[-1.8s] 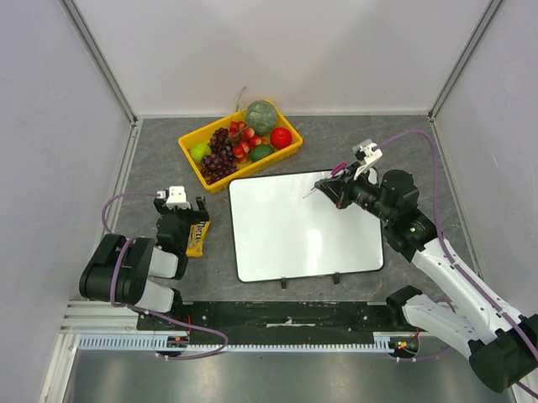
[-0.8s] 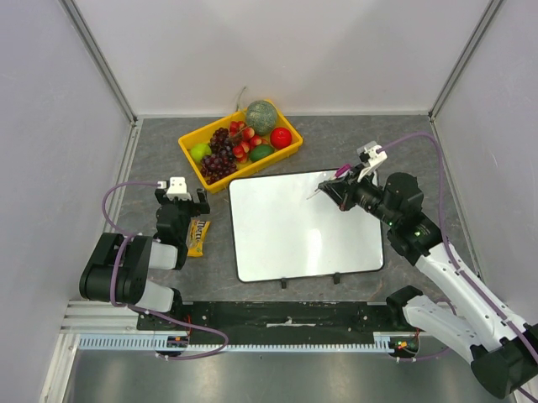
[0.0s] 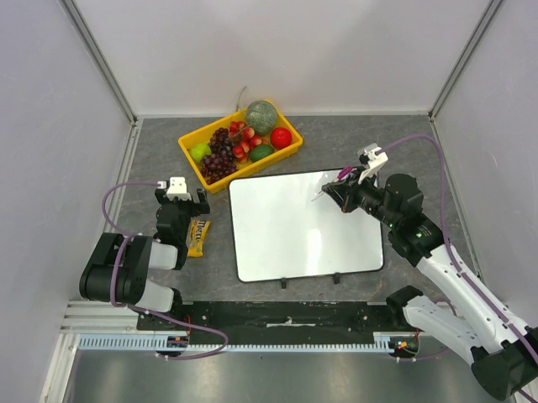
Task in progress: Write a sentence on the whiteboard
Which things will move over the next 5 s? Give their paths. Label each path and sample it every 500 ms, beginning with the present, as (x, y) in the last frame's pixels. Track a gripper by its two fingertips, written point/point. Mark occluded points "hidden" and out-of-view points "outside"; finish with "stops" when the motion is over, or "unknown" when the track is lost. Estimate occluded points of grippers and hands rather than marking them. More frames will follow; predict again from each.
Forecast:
marker with magenta cap: (332, 184) (344, 181) (347, 182) (346, 183) (345, 183) stops
robot's right gripper: (326, 185)/(326, 185) (338, 181)/(338, 181) (343, 183)/(343, 183) (341, 183)/(341, 183) (340, 184)/(340, 184) stops

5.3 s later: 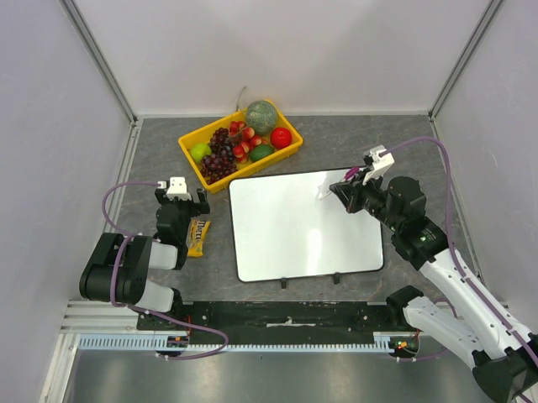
marker with magenta cap: (340, 184) (340, 181) (339, 179) (322, 177) (302, 180) (294, 181) (289, 182) (285, 183) (277, 186) stops
robot's left gripper: (178, 190)/(204, 189) (163, 173)/(189, 165) (177, 185)/(203, 180) (220, 189)/(237, 192) (238, 201)/(249, 204) (250, 211)/(253, 213) (252, 215)/(254, 216) stops
robot's right gripper: (334, 185)/(334, 185) (334, 182)/(334, 182) (332, 180)/(332, 180) (315, 178)/(315, 178) (294, 182)/(294, 182) (289, 181)/(289, 181) (283, 183)/(283, 183) (280, 183)/(280, 183) (272, 186)/(272, 186) stops

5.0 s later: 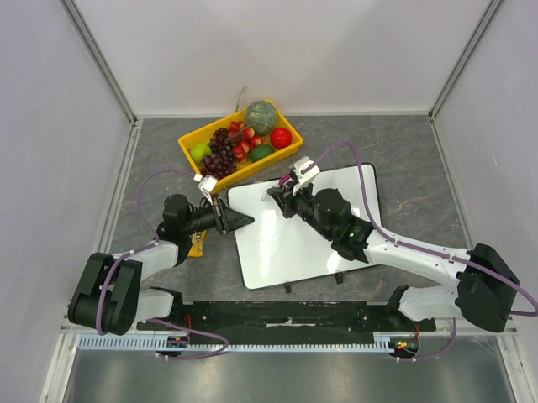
marker with magenta cap: (277, 188) (278, 191) (280, 195) (282, 193) (282, 189) (281, 188) (281, 187) (282, 191) (282, 195) (284, 199) (285, 203)
robot's right gripper: (272, 188)/(272, 188) (274, 190)/(274, 190) (276, 196)/(276, 196) (280, 191)/(280, 191) (278, 187)/(278, 187) (278, 184)/(278, 184) (278, 185)/(278, 185) (278, 191)/(278, 191) (279, 195)/(279, 195) (280, 199)/(280, 199) (282, 204)/(282, 204)

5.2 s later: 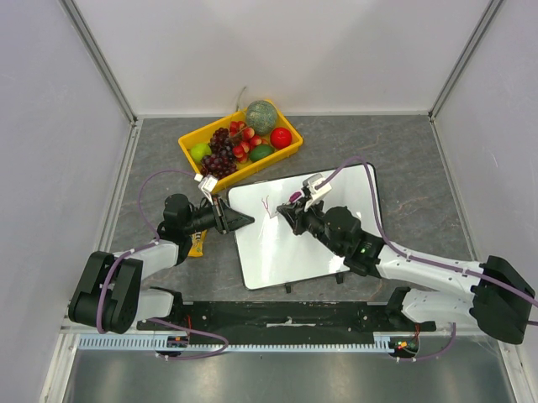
marker with magenta cap: (286, 205) (285, 199) (288, 194) (288, 194) (286, 197) (288, 199) (290, 198) (288, 193) (292, 189) (294, 189) (294, 195)
robot's right gripper: (281, 205)/(281, 205) (280, 198)/(280, 198) (285, 193)/(285, 193) (284, 194)/(284, 194) (282, 197)/(282, 197) (285, 201)/(285, 201) (287, 198)/(287, 198) (284, 192)/(284, 192) (287, 189)/(287, 189) (290, 190)/(290, 190) (290, 195)/(290, 195)

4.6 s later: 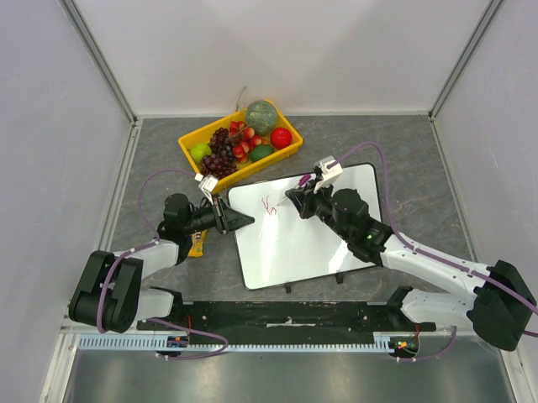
marker with magenta cap: (294, 190) (295, 196) (295, 198) (295, 197) (296, 194) (296, 193) (297, 195) (299, 197) (303, 197) (305, 190) (302, 187)
robot's right gripper: (290, 190)/(290, 190) (290, 196)/(290, 196) (291, 199)/(291, 199) (292, 198)/(292, 198) (293, 192)/(293, 192) (293, 192)/(293, 192) (293, 195)/(293, 195) (295, 198)/(295, 198) (300, 197)/(300, 197) (301, 190)/(301, 190) (297, 187)/(297, 187)

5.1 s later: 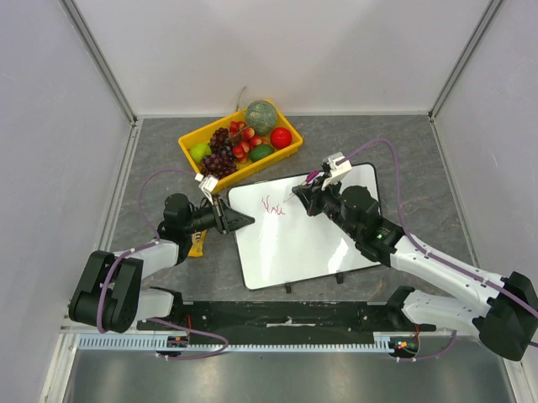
robot's right gripper: (297, 187)/(297, 187) (296, 187)/(296, 187) (297, 188)/(297, 188) (298, 190)/(298, 190) (299, 190)/(299, 190) (300, 190)/(300, 190) (302, 190)/(302, 190) (302, 193)/(302, 193) (302, 197)/(302, 197) (300, 192)/(300, 192) (301, 187)/(301, 187)

